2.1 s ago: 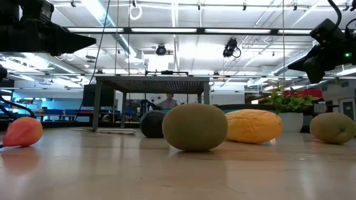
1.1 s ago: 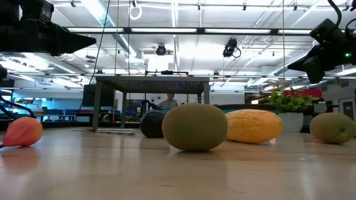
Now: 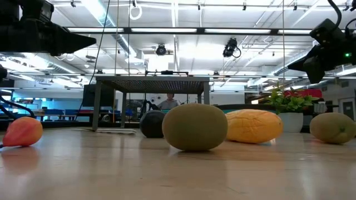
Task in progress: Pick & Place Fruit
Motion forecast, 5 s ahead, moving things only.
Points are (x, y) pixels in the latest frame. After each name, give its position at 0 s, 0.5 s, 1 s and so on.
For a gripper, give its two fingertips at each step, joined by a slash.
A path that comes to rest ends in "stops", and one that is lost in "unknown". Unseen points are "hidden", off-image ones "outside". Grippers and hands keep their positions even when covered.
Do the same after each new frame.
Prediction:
robot's left gripper: (96, 43)/(96, 43) (96, 43)/(96, 43) (97, 42)/(96, 42) (96, 31)/(95, 30) (96, 31)/(95, 30) (96, 33)/(96, 32) (97, 41)/(97, 40) (98, 39)/(98, 37) (116, 44)/(116, 43) (138, 46)/(140, 42) (163, 37)/(168, 33)
robot's right gripper: (288, 67)/(288, 67) (288, 67)/(288, 67) (288, 67)/(288, 67) (288, 67)/(288, 66) (288, 65)/(289, 65) (279, 58)/(279, 58) (278, 57)/(278, 57) (285, 37)/(285, 37) (293, 7)/(293, 7) (288, 12)/(288, 13) (275, 18)/(275, 18)

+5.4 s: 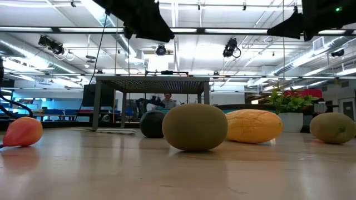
teal collapsible bowl with black rim: (246, 118) (246, 118) (246, 118) (246, 118) (254, 114) (253, 113) (247, 116) stops
robot's left gripper: (168, 40)/(173, 37) (161, 36)/(165, 34) (149, 42)/(152, 37) (149, 44)/(152, 38) (148, 45)/(151, 39) (148, 47)/(150, 41) (148, 46)/(151, 41) (147, 47)/(150, 42) (147, 47)/(150, 42) (147, 51)/(149, 47) (143, 60)/(144, 58)
robot's right gripper: (266, 35)/(266, 35) (245, 76)/(246, 76) (239, 102)/(242, 101) (242, 116)/(245, 114) (243, 116)/(244, 115) (241, 112)/(242, 111) (238, 78)/(239, 77) (254, 97)/(255, 96) (242, 105)/(244, 101) (238, 108)/(240, 106) (238, 120)/(240, 117)

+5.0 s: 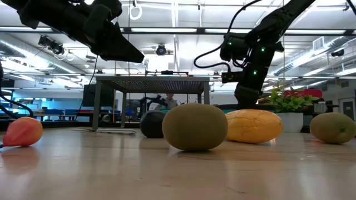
teal collapsible bowl with black rim: (245, 118) (250, 114) (244, 88) (229, 62) (210, 59) (192, 57) (182, 58) (181, 61) stops
robot's left gripper: (143, 60)/(144, 58) (143, 60)/(144, 58) (143, 59)/(144, 57) (144, 58)/(145, 55) (147, 43)/(148, 38) (143, 24)/(143, 18) (141, 28)/(141, 23) (140, 32)/(140, 27) (140, 34)/(139, 28) (140, 31)/(140, 25) (144, 18)/(143, 11)
robot's right gripper: (238, 120)/(240, 117) (246, 120)/(246, 120) (245, 89)/(245, 89) (211, 45)/(211, 45) (187, 49)/(187, 49) (183, 54)/(183, 54) (184, 58)/(184, 58) (181, 54)/(181, 51) (181, 47)/(183, 43) (210, 45)/(213, 43) (243, 76)/(248, 74)

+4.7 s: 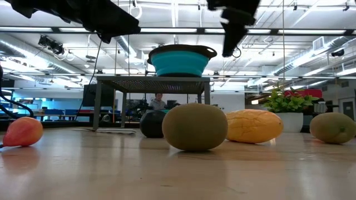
teal collapsible bowl with black rim: (181, 62) (181, 62) (181, 62) (181, 62) (181, 62) (181, 62) (175, 60) (167, 59) (156, 55) (147, 56) (145, 59)
robot's left gripper: (140, 30)/(139, 23) (148, 16)/(149, 8) (156, 11)/(158, 5) (174, 36)/(178, 31) (174, 49)/(178, 46) (171, 55)/(175, 54) (169, 57)/(171, 56) (166, 57)/(166, 58) (156, 47)/(156, 47) (139, 49)/(139, 49) (137, 56)/(136, 56)
robot's right gripper: (227, 59)/(231, 57) (246, 85)/(251, 84) (250, 92)/(252, 95) (258, 84)/(257, 88) (265, 82)/(261, 86) (266, 83)/(262, 87) stops

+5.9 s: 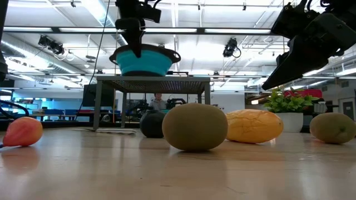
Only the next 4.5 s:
robot's left gripper: (139, 56)/(138, 57) (133, 56)/(132, 57) (140, 41)/(140, 43) (148, 21)/(148, 18) (162, 33)/(163, 28) (168, 64)/(170, 62) (163, 91)/(168, 88) (154, 106)/(161, 103) (155, 109)/(163, 104) (156, 107)/(165, 102)

